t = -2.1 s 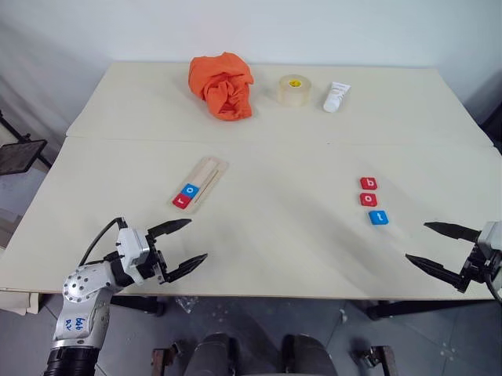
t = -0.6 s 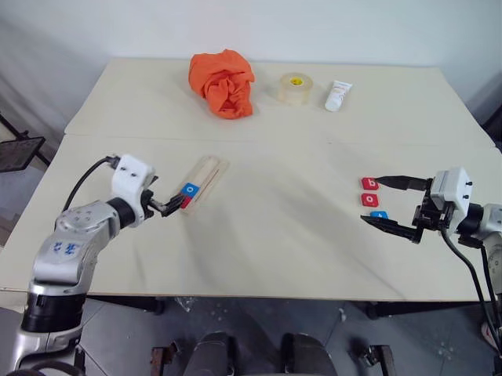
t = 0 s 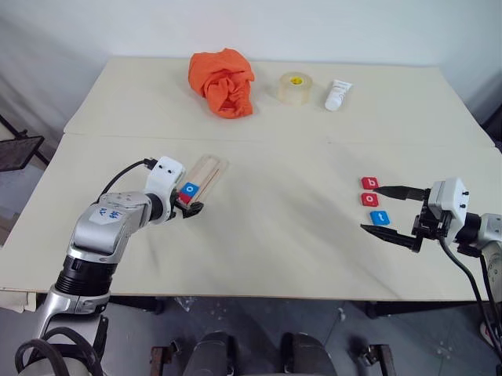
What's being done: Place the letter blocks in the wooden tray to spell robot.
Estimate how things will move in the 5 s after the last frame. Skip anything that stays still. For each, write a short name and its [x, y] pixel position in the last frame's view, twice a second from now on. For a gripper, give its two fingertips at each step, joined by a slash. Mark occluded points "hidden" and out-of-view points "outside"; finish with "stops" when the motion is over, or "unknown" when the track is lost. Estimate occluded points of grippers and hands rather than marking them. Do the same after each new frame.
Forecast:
wooden tray: [198, 184] [202, 185] [228, 197] [276, 220] [294, 227] [304, 235] [304, 235] [301, 234] stops
red letter r block: [182, 200] [184, 200] [201, 207] [244, 224] [261, 225] [270, 230] [271, 231] [269, 231] stops
blue letter o block: [190, 190] [193, 191] [214, 201] [259, 221] [277, 224] [286, 230] [287, 232] [285, 231] stops
left gripper: [177, 193]/[203, 204] [178, 195]/[202, 206] [197, 200]/[217, 218] [246, 212]/[258, 239] [265, 215]/[272, 242] [274, 220]/[280, 247] [270, 217]/[277, 246] [242, 205]/[251, 242] [222, 214]/[228, 252] [227, 211]/[231, 251] [228, 214]/[232, 254]
right gripper: [373, 190]/[360, 226] [374, 189]/[360, 225] [379, 189]/[363, 225] [389, 200]/[369, 234] [396, 208]/[373, 241] [401, 208]/[376, 241] [405, 203]/[378, 233] [423, 207]/[390, 223] [426, 202]/[395, 218] [425, 206]/[395, 224] [404, 189]/[376, 201]

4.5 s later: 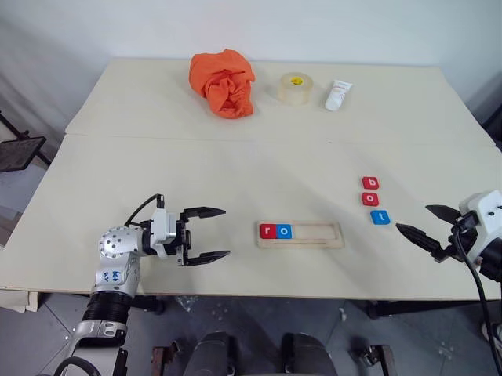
red letter b block: [370, 183] [367, 182] [367, 180] [380, 176] [392, 172] [390, 191] [366, 226] [361, 230] [361, 230] [360, 229] [357, 228]
left gripper: [227, 211]/[231, 251] [228, 214]/[232, 254] [229, 215]/[233, 256] [229, 215]/[234, 255] [229, 214]/[234, 254] [230, 214]/[234, 255] [232, 215]/[235, 255] [232, 219]/[235, 260] [231, 220]/[235, 262] [228, 223]/[236, 265] [226, 222]/[235, 264]
right gripper: [425, 206]/[395, 224] [404, 189]/[376, 201] [389, 176]/[363, 182] [395, 173]/[371, 177] [402, 170]/[379, 173] [399, 188]/[376, 189] [376, 222]/[355, 224] [380, 222]/[347, 229] [375, 221]/[357, 249] [364, 215]/[358, 246] [357, 216]/[353, 240]

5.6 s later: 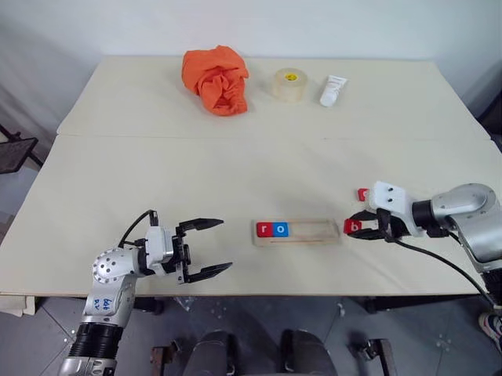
red letter b block: [352, 226] [309, 219] [298, 223] [298, 227] stops
left gripper: [224, 222]/[233, 263] [226, 215]/[233, 255] [225, 215]/[234, 255] [226, 215]/[235, 255] [228, 212]/[237, 252] [232, 206]/[241, 246] [232, 204]/[241, 243] [230, 206]/[239, 245] stops
right gripper: [350, 218]/[347, 234] [306, 209]/[304, 227] [296, 213]/[294, 231] [294, 215]/[294, 242] [308, 213]/[306, 247] [383, 198]/[364, 225] [423, 209]/[402, 233] [429, 209]/[407, 232] [418, 200]/[393, 219] [387, 186]/[356, 194] [381, 191]/[358, 195]

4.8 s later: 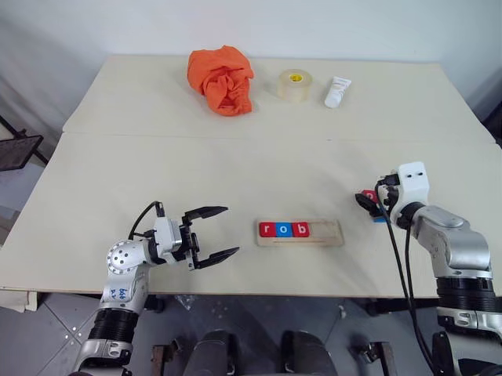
red letter o block: [370, 197] [369, 197] [366, 223] [370, 236] [373, 243] [373, 244] [373, 245] [373, 245] [373, 245] [362, 225] [328, 221]
left gripper: [228, 208]/[240, 248] [229, 208]/[240, 248] [231, 211]/[238, 252] [221, 218]/[226, 259] [216, 221]/[219, 262] [217, 220]/[220, 261] [220, 220]/[223, 262] [217, 231]/[220, 273] [215, 233]/[220, 276] [217, 225]/[224, 267] [220, 223]/[227, 265]
right gripper: [383, 189]/[355, 195] [379, 194]/[361, 196] [375, 221]/[356, 223] [380, 234]/[361, 235] [384, 240]/[364, 244] [384, 235]/[362, 255] [387, 217]/[376, 252] [371, 226]/[373, 261] [369, 235]/[371, 258] [363, 215]/[362, 233] [328, 213]/[328, 230]

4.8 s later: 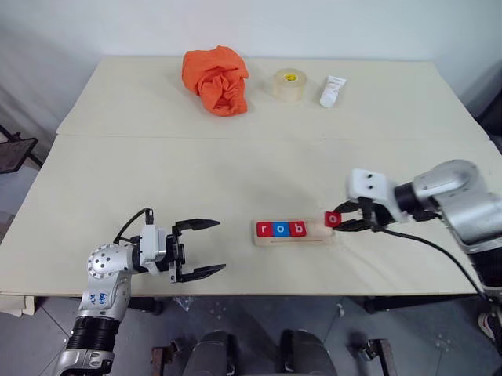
red letter o block: [333, 219] [320, 224] [315, 227] [314, 228] stops
left gripper: [220, 223]/[227, 265] [220, 223]/[227, 265] [221, 222]/[229, 263] [224, 221]/[232, 262] [226, 218]/[233, 260] [226, 219]/[234, 259] [228, 216]/[236, 257] [233, 212]/[239, 254] [231, 213]/[237, 254] [229, 213]/[234, 254] [226, 215]/[232, 256]
right gripper: [333, 211]/[333, 229] [320, 215]/[320, 233] [314, 214]/[317, 239] [319, 215]/[321, 244] [326, 221]/[326, 230] [318, 227]/[318, 230] [322, 226]/[322, 230] [352, 208]/[342, 236] [376, 209]/[358, 230] [401, 211]/[374, 225] [404, 210]/[373, 217]

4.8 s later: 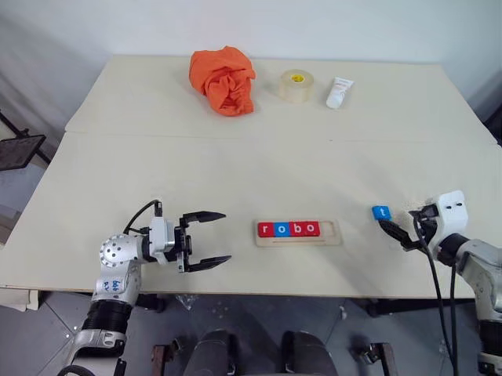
blue letter t block: [381, 213] [377, 210] [373, 207] [375, 208] [374, 214] [375, 235] [377, 237] [377, 237] [377, 239] [363, 237] [344, 231]
left gripper: [227, 215]/[232, 256] [225, 215]/[232, 256] [224, 215]/[231, 255] [224, 214]/[232, 255] [227, 212]/[234, 253] [227, 215]/[232, 256] [226, 218]/[230, 259] [224, 222]/[228, 264] [218, 226]/[226, 268] [218, 223]/[227, 265] [219, 221]/[227, 263]
right gripper: [409, 212]/[379, 220] [397, 207]/[364, 212] [384, 201]/[350, 204] [386, 204]/[350, 203] [383, 210]/[362, 209] [384, 230]/[360, 231] [384, 225]/[351, 239] [380, 228]/[367, 261] [372, 230]/[369, 255] [357, 228]/[356, 246] [338, 223]/[338, 240]

